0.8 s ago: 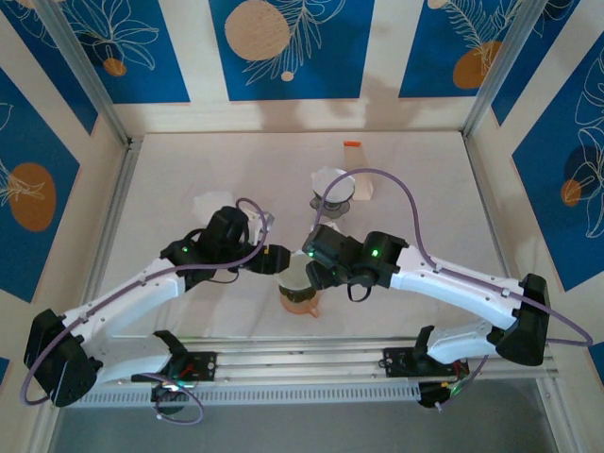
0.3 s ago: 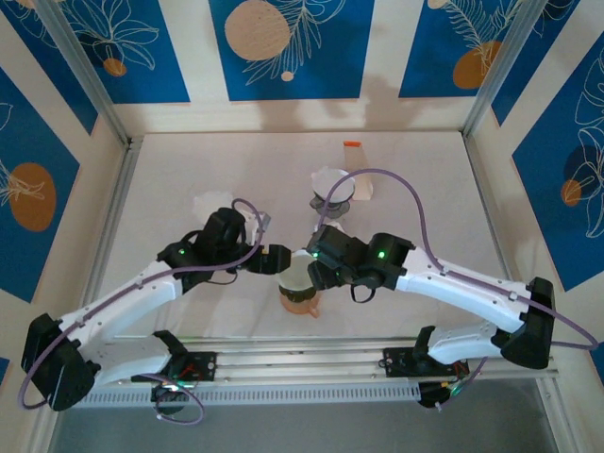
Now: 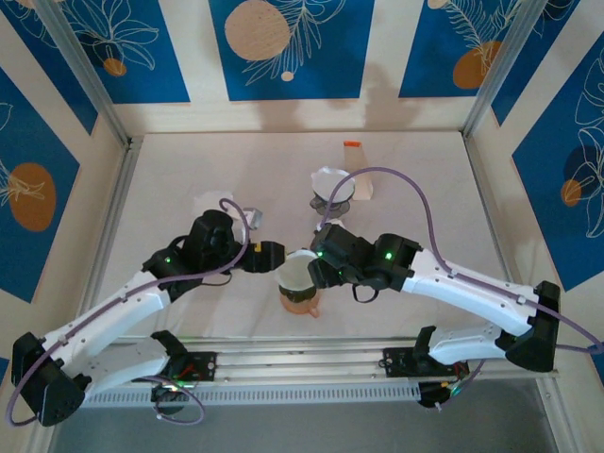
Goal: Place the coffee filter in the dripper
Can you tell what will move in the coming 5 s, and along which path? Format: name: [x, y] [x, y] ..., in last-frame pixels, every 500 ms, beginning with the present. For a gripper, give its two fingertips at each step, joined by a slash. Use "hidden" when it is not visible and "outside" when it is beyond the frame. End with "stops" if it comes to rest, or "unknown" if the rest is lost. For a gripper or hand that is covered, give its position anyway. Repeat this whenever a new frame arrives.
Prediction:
grey pour-over pot with filter and wooden handle: [219, 224] [219, 224] [219, 224] [219, 224] [219, 224] [219, 224] [219, 224] [219, 224] [219, 224] [232, 226] [248, 228]
robot's left gripper: [265, 249]/[285, 251] [261, 264]/[279, 266] [261, 264]/[279, 265] [261, 265]/[279, 265] [259, 264]/[280, 264] [241, 241]/[267, 242] [169, 228]/[182, 219] [175, 240]/[178, 234] [198, 229]/[198, 228] [212, 222]/[212, 222] [240, 224]/[240, 224]
robot's right gripper: [317, 270]/[339, 260] [317, 275]/[337, 266] [308, 271]/[329, 260] [310, 280]/[331, 269] [320, 263]/[344, 253] [323, 261]/[347, 253] [328, 263]/[351, 255] stops

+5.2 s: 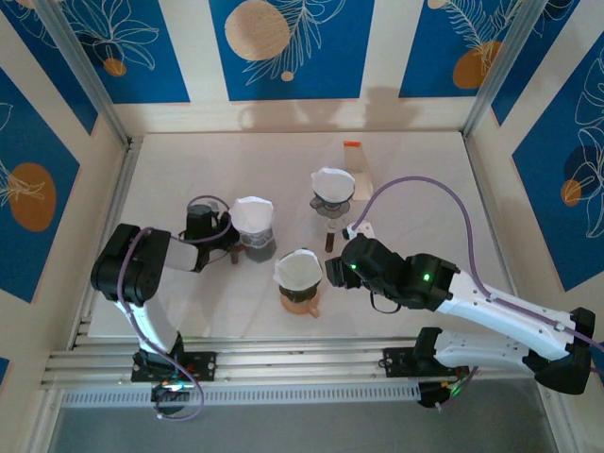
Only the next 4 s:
robot's left gripper: [247, 223]/[247, 223] [210, 217]/[211, 214] [151, 195]/[176, 176] [157, 215]/[190, 208] [175, 219]/[208, 219] stops
robot's right gripper: [332, 263]/[355, 256] [343, 254]/[368, 250] [354, 245]/[383, 242] [350, 245]/[388, 242] [379, 217]/[415, 227] [398, 220]/[431, 226] [387, 210]/[418, 212] [385, 207]/[416, 208] [385, 207]/[415, 208]

